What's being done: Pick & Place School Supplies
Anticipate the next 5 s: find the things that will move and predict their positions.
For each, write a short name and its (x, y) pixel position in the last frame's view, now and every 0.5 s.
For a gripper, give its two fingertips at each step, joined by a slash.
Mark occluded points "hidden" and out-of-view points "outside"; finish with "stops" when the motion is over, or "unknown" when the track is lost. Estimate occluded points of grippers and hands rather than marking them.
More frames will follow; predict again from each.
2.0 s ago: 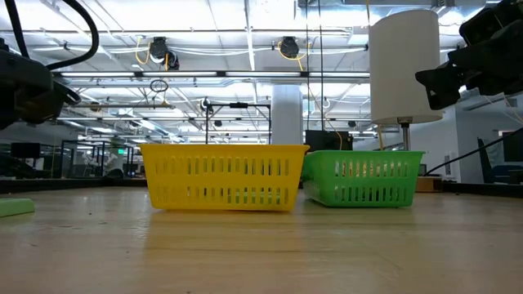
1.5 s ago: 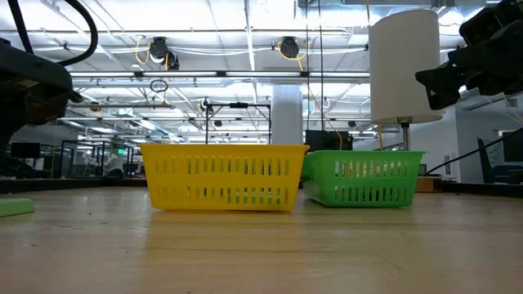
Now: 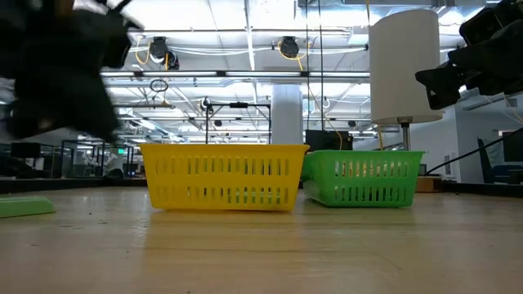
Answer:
light green eraser: hidden hidden hidden hidden hidden hidden (64, 167) (78, 157) (103, 141) (127, 124) (161, 106)
robot's left gripper: (112, 143)/(116, 134) outside (98, 89)/(100, 88) outside outside (4, 225)/(8, 231) (14, 213)/(18, 216) (85, 137)/(90, 133) (130, 112)/(133, 110) (126, 144)/(129, 141) (152, 59)/(149, 50)

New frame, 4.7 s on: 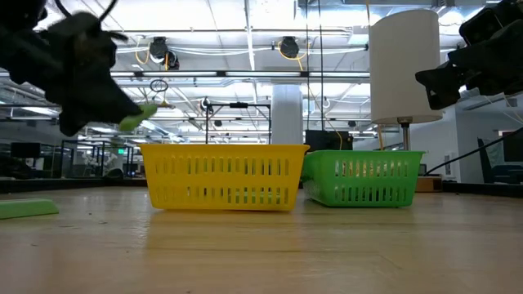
light green eraser: (137, 118) (176, 98) (215, 78) (227, 120) (221, 148) (226, 146) (231, 165) (240, 195) stops
robot's left gripper: (141, 122)/(142, 116) (160, 36)/(156, 28) (219, 63)/(217, 56) (220, 147)/(221, 144) (219, 156)/(221, 153) (226, 150)/(228, 147) (227, 149)/(229, 144) (225, 152)/(230, 140) (172, 18)/outside outside (10, 140)/(18, 125)

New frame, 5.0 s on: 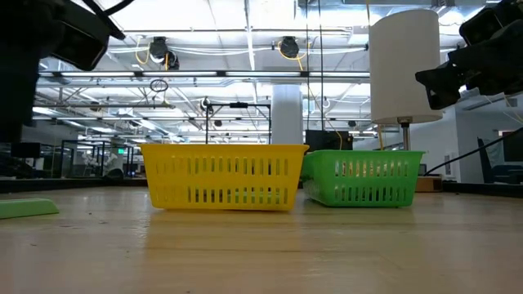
light green eraser: (20, 208) (20, 208) (20, 208) (16, 210) (13, 209) (13, 209) (17, 209) (62, 205) stops
robot's left gripper: (10, 140)/(18, 125) (79, 132)/(84, 117) (2, 209)/(11, 197) outside outside outside outside (67, 174)/(70, 172) (90, 138)/(97, 125) (64, 163)/(76, 136) (46, 224)/(60, 221)

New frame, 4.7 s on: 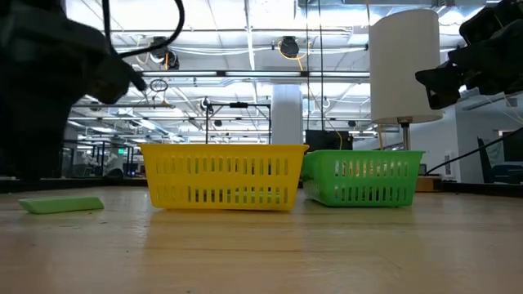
light green eraser: (62, 205) (62, 205) (62, 204) (64, 204) (74, 184) (119, 129) (219, 194) (230, 194) stops
robot's left gripper: (37, 185)/(51, 174) (38, 231)/(57, 233) (54, 226)/(68, 229) (50, 224)/(58, 226) (73, 186)/(77, 188) (115, 134)/(119, 135) (204, 88)/(206, 86) (259, 56)/(260, 53) outside (191, 55)/(187, 52) (144, 68)/(141, 65)

